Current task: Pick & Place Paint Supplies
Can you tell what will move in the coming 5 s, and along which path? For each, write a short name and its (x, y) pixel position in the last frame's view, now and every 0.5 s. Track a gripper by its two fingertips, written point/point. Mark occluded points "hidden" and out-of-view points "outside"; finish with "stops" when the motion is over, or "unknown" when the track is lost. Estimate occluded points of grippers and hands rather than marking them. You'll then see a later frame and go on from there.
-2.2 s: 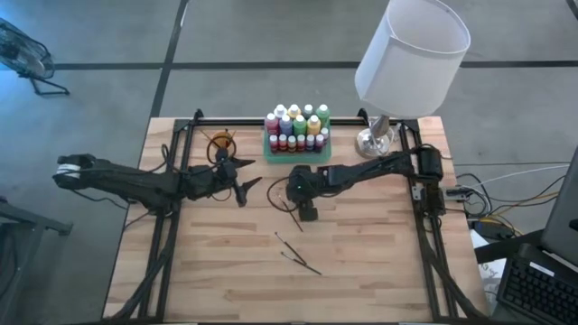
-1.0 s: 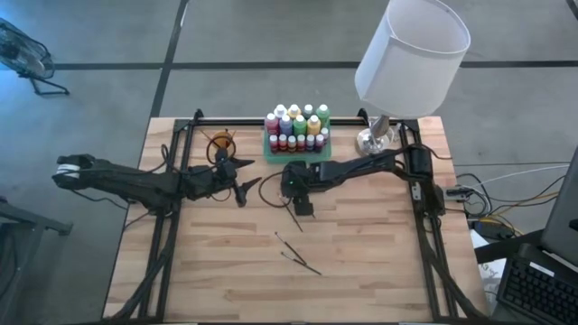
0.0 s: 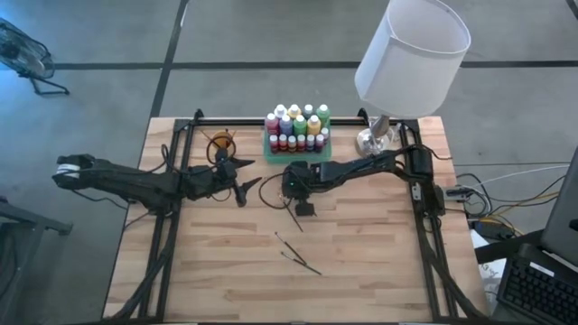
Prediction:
small dark paintbrush: (299, 194) hidden (288, 190) (289, 188) (289, 188) (289, 187) (289, 187) (283, 178) (246, 141) (230, 133) (227, 133)
robot's left gripper: (254, 161)/(261, 177) (254, 163)/(261, 178) (267, 167)/(272, 183) (290, 175)/(290, 194) (298, 172)/(298, 191) (298, 178)/(298, 186) (298, 182)/(298, 183) (286, 169)/(287, 171) (246, 131)/(247, 133) (224, 120)/(226, 121) (220, 122)/(222, 123)
robot's right gripper: (290, 192)/(290, 192) (290, 181)/(290, 181) (284, 181)/(284, 181) (288, 181)/(288, 181) (288, 182)/(288, 182) (288, 182)/(288, 182) (288, 182)/(288, 182) (302, 187)/(302, 174) (316, 200)/(315, 183) stops

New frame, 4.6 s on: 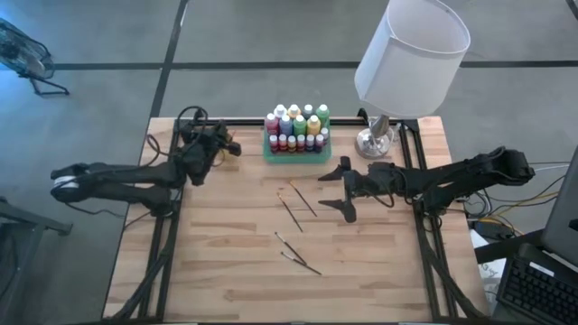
robot's left gripper: (223, 120)/(224, 121) (221, 123)/(223, 123) (225, 127)/(226, 127) (226, 129)/(229, 130) (228, 128)/(237, 131) (238, 128)/(244, 135) (248, 169)/(249, 180) (248, 182)/(249, 192) stops
robot's right gripper: (318, 200)/(318, 180) (318, 201)/(317, 179) (318, 199)/(318, 181) (318, 198)/(318, 183) (318, 198)/(318, 184) (318, 198)/(318, 183) (313, 200)/(314, 185) (295, 192)/(299, 180) (286, 183)/(293, 172) stops

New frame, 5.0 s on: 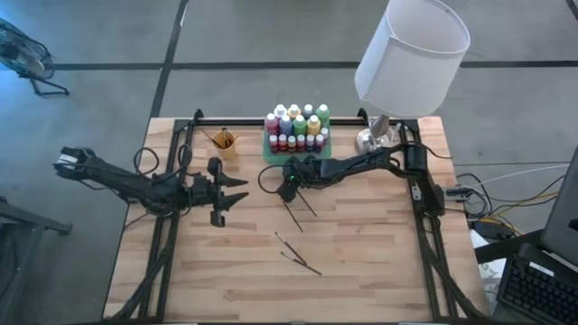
robot's right gripper: (285, 183)/(292, 175) (289, 181)/(292, 178) (291, 181)/(292, 180) (286, 182)/(291, 177) (290, 177)/(298, 171) (293, 183)/(299, 177) (295, 186)/(303, 179) (296, 189)/(301, 185) stops

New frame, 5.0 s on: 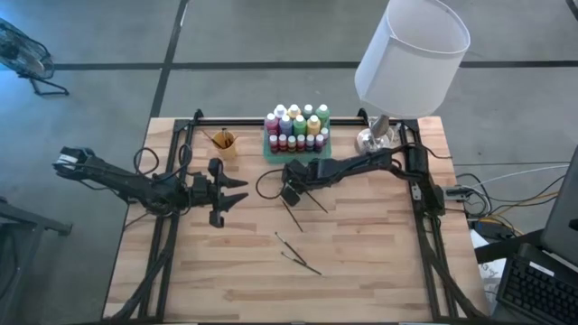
paintbrush with orange bristles: (311, 197) (313, 198) (315, 201) (320, 204) (320, 210) stops
robot's left gripper: (248, 183)/(248, 193) (248, 184)/(249, 194) (249, 184)/(249, 195) (250, 185)/(251, 195) (252, 185)/(253, 194) (271, 188)/(272, 199) (304, 190)/(307, 207) (315, 194)/(318, 211) (323, 199)/(325, 216) (326, 201)/(328, 215) (327, 206)/(327, 209)
robot's right gripper: (295, 186)/(297, 183) (296, 185)/(296, 185) (294, 188)/(294, 188) (302, 191)/(302, 191) (314, 203)/(314, 203) (324, 206)/(324, 206) stops

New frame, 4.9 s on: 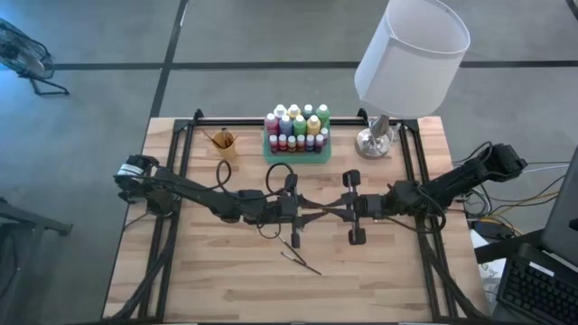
paintbrush with orange bristles: (323, 211) (319, 205) (314, 199) (274, 169) (233, 140) (218, 130) (219, 128) (219, 131) (221, 134) stops
robot's left gripper: (327, 205)/(328, 211) (327, 208)/(327, 209) (316, 194)/(316, 195) (262, 153)/(263, 154) (226, 134)/(226, 134) (218, 123)/(219, 123) (218, 120)/(219, 120) (217, 127)/(218, 127) (221, 127)/(221, 128) (223, 132)/(224, 132) (226, 130)/(231, 132)
robot's right gripper: (323, 207)/(323, 207) (323, 207)/(323, 207) (327, 205)/(327, 191) (331, 207)/(331, 185) stops

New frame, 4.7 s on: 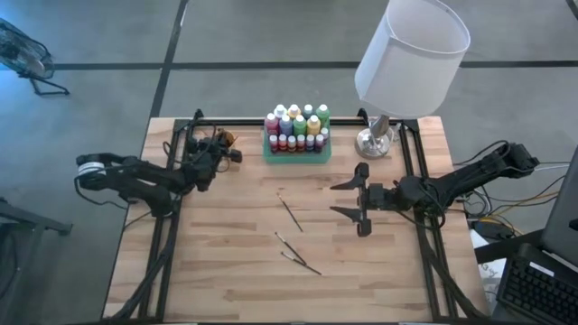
robot's left gripper: (223, 132)/(226, 132) (225, 128)/(231, 130) (232, 124)/(237, 128) (247, 152)/(250, 159) (258, 163)/(261, 169) stops
robot's right gripper: (330, 206)/(330, 188) (330, 208)/(330, 186) (330, 210)/(330, 185) (330, 210)/(330, 184) (328, 206)/(330, 185) (298, 204)/(303, 187) (278, 196)/(285, 184) (274, 194)/(282, 184) (276, 197)/(283, 187) (277, 194)/(282, 188) (280, 194)/(280, 194)

